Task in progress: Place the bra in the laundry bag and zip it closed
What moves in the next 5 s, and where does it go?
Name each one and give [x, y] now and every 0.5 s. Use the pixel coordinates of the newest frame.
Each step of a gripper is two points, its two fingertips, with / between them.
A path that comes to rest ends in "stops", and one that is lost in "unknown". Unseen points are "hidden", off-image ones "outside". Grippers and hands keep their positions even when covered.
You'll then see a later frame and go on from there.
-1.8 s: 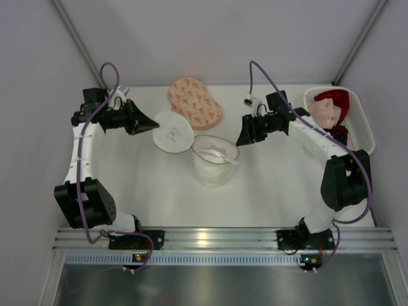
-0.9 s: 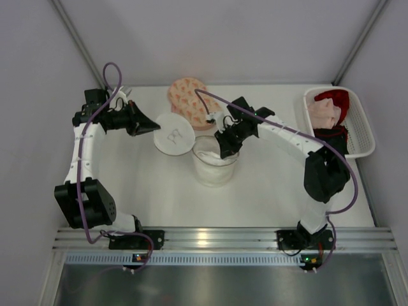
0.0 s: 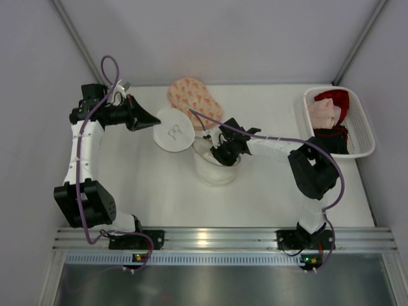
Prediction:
white mesh laundry bag: [200, 148] [200, 146] [202, 145] [204, 146] [205, 146] [206, 147] [214, 155] [217, 159] [218, 163] stops
robot's left gripper: [160, 121]/[160, 121] [161, 125]/[161, 125] [173, 122]/[173, 122] [175, 122]/[175, 122] [174, 125]/[174, 125] [163, 127]/[180, 119] [161, 116]/[177, 120] [188, 153]/[192, 160] [199, 175]/[202, 180] [203, 184]/[208, 188] [208, 183]/[208, 183]
robot's right gripper: [218, 170]/[218, 170] [210, 147]/[219, 137] [228, 137]/[239, 129] [191, 142]/[203, 130] [166, 151]/[178, 137] [181, 139]/[181, 139] [218, 138]/[219, 138] [233, 144]/[233, 144] [233, 148]/[233, 148] [233, 149]/[233, 150] [232, 152]/[232, 152]

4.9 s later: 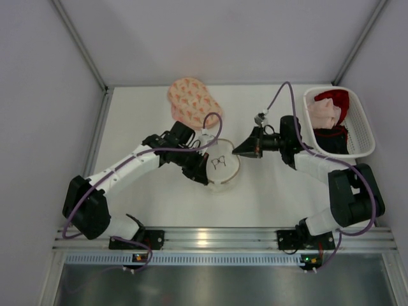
robot's left gripper: [208, 183]/[208, 183] [208, 183]/[208, 183] [208, 184]/[208, 184] [208, 184]/[208, 184] [205, 183]/[205, 183] [204, 184]/[207, 185] [206, 184]/[206, 184] [198, 177]/[198, 177] [201, 173]/[201, 173] [206, 177]/[206, 177] [207, 178]/[207, 178]
robot's right gripper: [232, 152]/[232, 152] [238, 143]/[243, 141] [235, 163]/[237, 152] [218, 187]/[215, 175] [213, 179]/[213, 179] [212, 176]/[212, 175] [212, 175]/[212, 175] [220, 169]/[220, 169] [225, 157]/[225, 152] [218, 169]/[217, 162] [211, 179]/[210, 173]

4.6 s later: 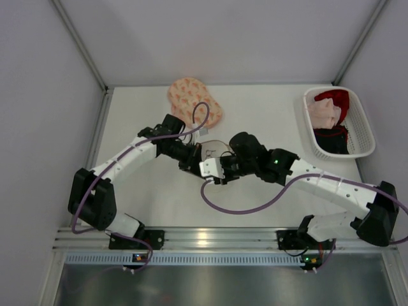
robot's left gripper: [207, 178]/[207, 178] [207, 178]/[207, 178] [207, 179]/[207, 179] [203, 178]/[203, 178] [193, 172]/[193, 172] [200, 177]/[200, 177] [208, 179]/[208, 179] [212, 182]/[212, 182] [208, 180]/[208, 180] [198, 169]/[198, 169] [199, 168]/[199, 168]
robot's right gripper: [214, 175]/[212, 168] [211, 179]/[210, 172] [210, 175]/[208, 169] [210, 172]/[210, 172] [221, 173]/[220, 173] [230, 159]/[228, 152] [222, 181]/[218, 164] [216, 176]/[216, 172] [222, 174]/[222, 174] [230, 174]/[230, 174] [235, 153]/[234, 147]

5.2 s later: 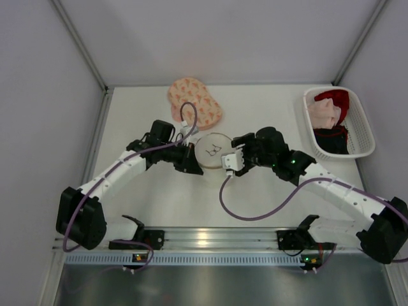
robot's left gripper: [203, 173]/[203, 173] [208, 178]/[208, 178] [211, 178]/[211, 178] [212, 177]/[212, 177] [205, 172]/[205, 172] [201, 167]/[201, 167] [210, 172]/[210, 172] [213, 172]/[213, 172] [213, 173]/[213, 173] [205, 168]/[205, 168] [205, 168]/[205, 168]
robot's right gripper: [236, 156]/[234, 140] [222, 176]/[218, 160] [216, 176]/[213, 168] [216, 170]/[216, 170] [227, 169]/[227, 169] [235, 158]/[235, 158] [233, 162]/[231, 150] [221, 176]/[218, 166] [218, 165]/[218, 165] [223, 163]/[223, 163] [226, 163]/[226, 163]

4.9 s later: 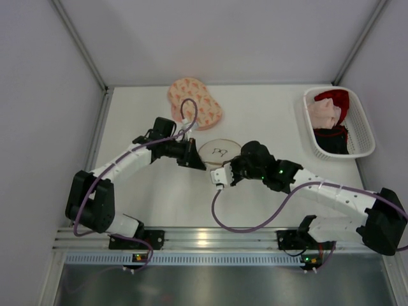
white mesh laundry bag: [220, 161] [225, 153] [231, 144] [236, 136] [242, 127] [247, 119] [253, 110] [258, 102] [261, 98] stops
robot's left gripper: [205, 168]/[205, 168] [205, 167]/[207, 168] [192, 157]/[202, 160] [187, 156]/[199, 159] [177, 154]/[191, 155] [167, 147]/[181, 146] [157, 144]/[170, 140] [155, 144]/[168, 140] stops
robot's right gripper: [225, 163]/[225, 163] [228, 162]/[228, 162] [240, 160]/[240, 160] [255, 131]/[255, 131] [254, 98]/[254, 95] [217, 102]/[220, 88] [198, 130]/[198, 119] [197, 128]/[197, 128] [197, 128]/[197, 128] [192, 125]/[194, 116] [198, 131]/[198, 131]

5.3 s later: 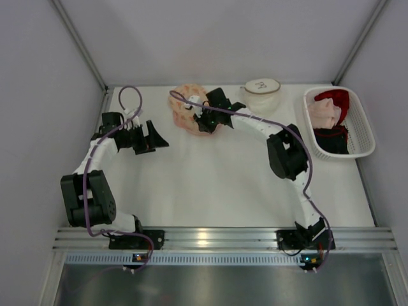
peach patterned laundry bag: [195, 110] [196, 128] [200, 143] [212, 146] [221, 147] [221, 147] [232, 149] stops
robot's left gripper: [156, 149]/[168, 144] [158, 153]/[168, 149] [162, 153]/[173, 149] [173, 153]/[177, 152] [172, 157]/[179, 156] [177, 150]/[185, 149] [188, 152]/[196, 152] [192, 141]/[202, 142] [189, 135]/[199, 138] [184, 138]/[195, 140] [182, 139]/[194, 142]
robot's right gripper: [199, 131]/[199, 131] [199, 139]/[199, 139] [228, 153]/[228, 153] [251, 165]/[251, 165] [265, 161]/[269, 162] [244, 147]/[253, 145] [255, 153]/[264, 152] [272, 120]/[291, 114] [328, 136]/[342, 134] [323, 148]/[336, 147] [329, 148]/[329, 148]

